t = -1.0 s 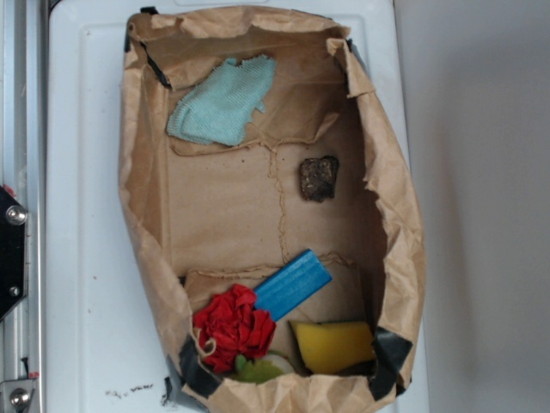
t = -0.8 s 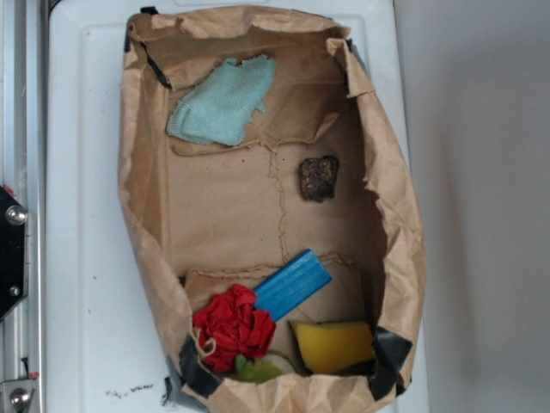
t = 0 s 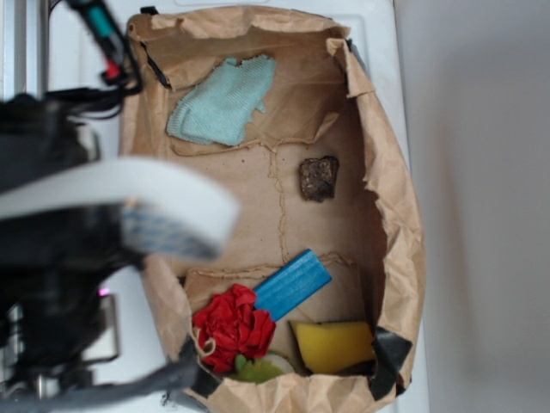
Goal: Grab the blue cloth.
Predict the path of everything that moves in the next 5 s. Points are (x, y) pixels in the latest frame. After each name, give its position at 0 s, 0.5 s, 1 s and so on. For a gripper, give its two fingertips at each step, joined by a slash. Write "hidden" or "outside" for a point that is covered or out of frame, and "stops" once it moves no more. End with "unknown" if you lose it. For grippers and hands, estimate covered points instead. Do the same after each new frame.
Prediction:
black robot gripper: (107, 232)/(99, 297) (226, 171)/(213, 236) (273, 133)/(242, 196) (275, 134)/(243, 198) (273, 150)/(246, 211) (294, 162)/(272, 222) (262, 155)/(242, 215) (203, 153)/(183, 213) (198, 145)/(179, 205) (204, 133)/(187, 194) (223, 127)/(206, 186)

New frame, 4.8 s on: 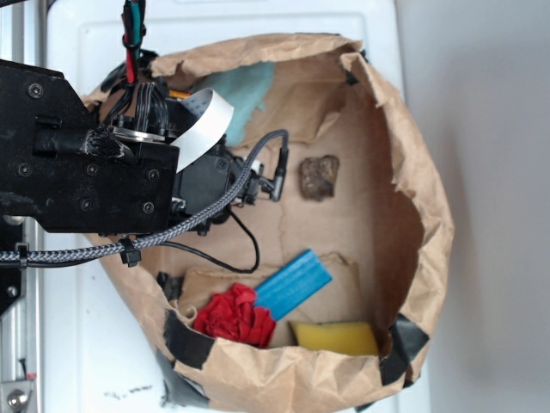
light blue cloth: (221, 102) (221, 102) (221, 102) (221, 102) (221, 102) (220, 101) (221, 98) (223, 99) (225, 100) (235, 118) (249, 148)
black robot gripper: (206, 133)/(189, 194) (241, 120)/(224, 178) (242, 119)/(225, 176) (255, 103)/(239, 157) (252, 99)/(236, 151) (241, 96)/(225, 145) (229, 95)/(213, 142) (233, 101)/(218, 140) (227, 109)/(218, 131) (229, 122)/(224, 136) (241, 140)/(235, 153)

